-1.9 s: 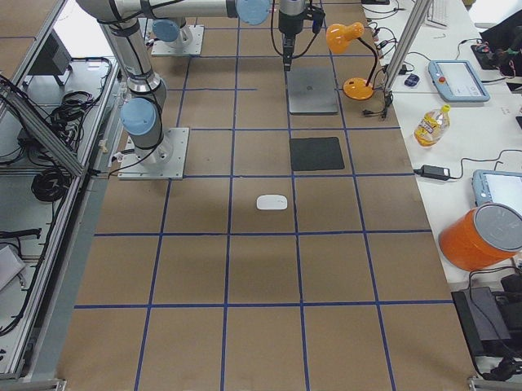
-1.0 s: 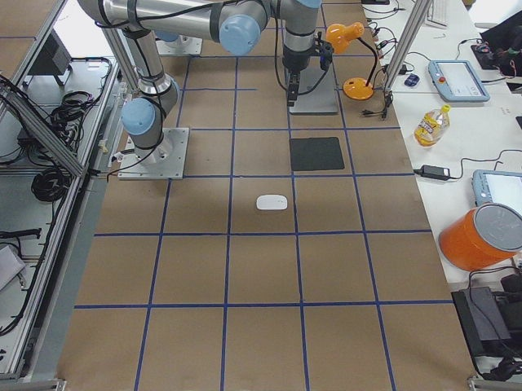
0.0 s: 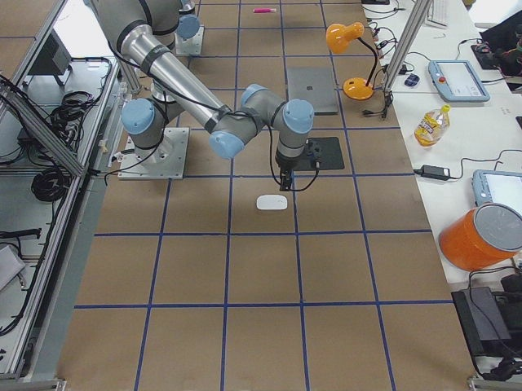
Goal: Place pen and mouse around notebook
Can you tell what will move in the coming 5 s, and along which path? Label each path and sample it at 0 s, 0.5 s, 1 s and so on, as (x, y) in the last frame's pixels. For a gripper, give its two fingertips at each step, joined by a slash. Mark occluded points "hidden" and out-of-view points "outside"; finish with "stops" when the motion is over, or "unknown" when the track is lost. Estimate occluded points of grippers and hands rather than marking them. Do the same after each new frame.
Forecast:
white computer mouse: (272, 202) (272, 202) (272, 202) (276, 202) (280, 201) (286, 199) (301, 180) (314, 163) (315, 157) (316, 151) (316, 151)
pink pen: (264, 11) (264, 11) (264, 11) (265, 9) (265, 7) (266, 6) (266, 6) (265, 11) (262, 35) (259, 59) hidden
right gripper: (285, 191)/(285, 179) (280, 202)/(280, 189) (275, 214)/(275, 198) (278, 214)/(278, 199) (282, 212)/(282, 197) (288, 207)/(288, 195) (304, 187)/(303, 175) (317, 170)/(316, 158) (318, 163)/(317, 151) (320, 156)/(319, 144) (309, 126)/(309, 118)
left gripper: outside outside (262, 11)/(262, 7) (263, 10)/(263, 6) (263, 9)/(263, 5) (264, 8)/(264, 4) (264, 9)/(265, 5) (264, 13)/(265, 9) (261, 35)/(264, 34) (258, 57)/(263, 58) (261, 74)/(266, 75)

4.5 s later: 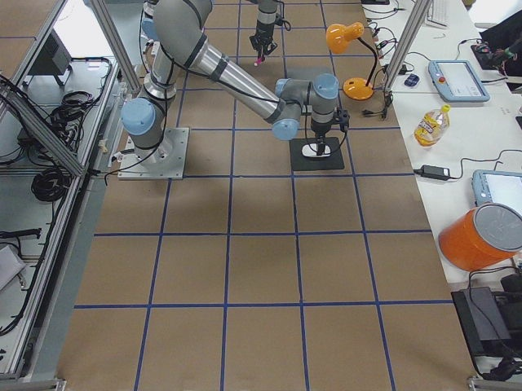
pink pen: (259, 59) hidden hidden (261, 83) stops
right gripper: (320, 156)/(319, 144) (309, 126)/(309, 118) (292, 101)/(292, 95) (275, 77)/(275, 72) (273, 76)/(273, 71) stops
left gripper: (258, 57)/(263, 58) (261, 74)/(266, 75) (260, 78)/(265, 79) (259, 81)/(264, 82) (257, 82)/(263, 83) (257, 78)/(270, 82) outside outside outside outside outside

